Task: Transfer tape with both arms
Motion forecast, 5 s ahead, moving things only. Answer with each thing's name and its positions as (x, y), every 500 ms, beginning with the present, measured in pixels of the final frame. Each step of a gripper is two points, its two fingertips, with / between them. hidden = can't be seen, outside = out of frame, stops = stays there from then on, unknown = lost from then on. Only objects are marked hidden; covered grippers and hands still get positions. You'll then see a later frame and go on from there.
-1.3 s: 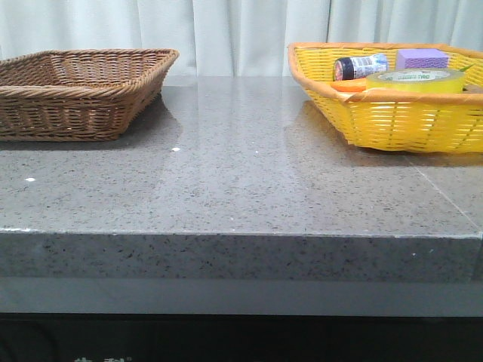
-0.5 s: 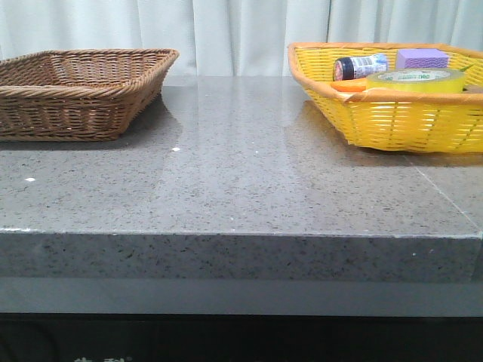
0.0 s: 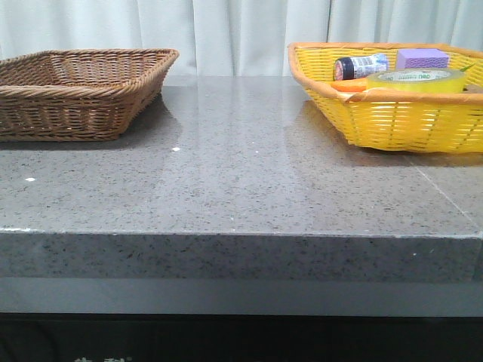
yellow tape roll: (415, 93) (415, 93) (415, 93) (415, 93) (415, 93) (415, 93) (415, 93) (415, 93) (416, 72) hidden hidden
robot's right gripper: outside outside outside outside outside (472, 15)/outside (429, 55)/(469, 59) (424, 89)/(457, 92) (436, 83)/(452, 84) (435, 1)/(451, 3) outside

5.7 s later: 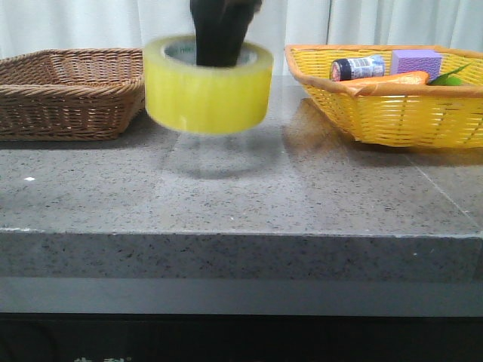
yellow tape roll: (208, 84) (220, 137) (221, 140) (221, 140) (221, 140) (221, 140) (221, 140) (221, 140) (220, 140) (217, 138) (228, 82)
robot's left gripper: outside outside outside outside outside outside outside (199, 44)/(203, 62) (216, 138)/(219, 161) (219, 157)/(221, 167) (237, 102)/(242, 109)
robot's right gripper: (210, 71)/(216, 64) (224, 126)/(229, 118) (220, 96)/(231, 82) outside outside outside stops

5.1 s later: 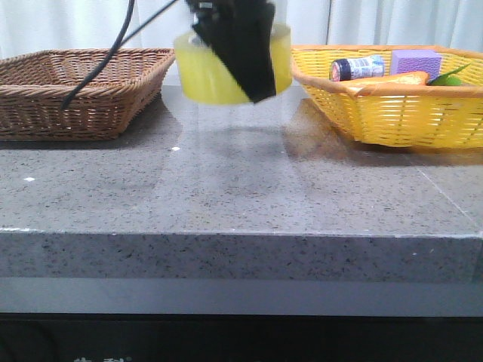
yellow tape roll: (232, 65) (140, 10) (50, 34) (45, 77) (48, 86) stops
robot's left gripper: (242, 82)/(247, 88) outside (67, 28)/(82, 30) (74, 94)/(89, 97) (71, 58)/(106, 63) outside outside outside stops

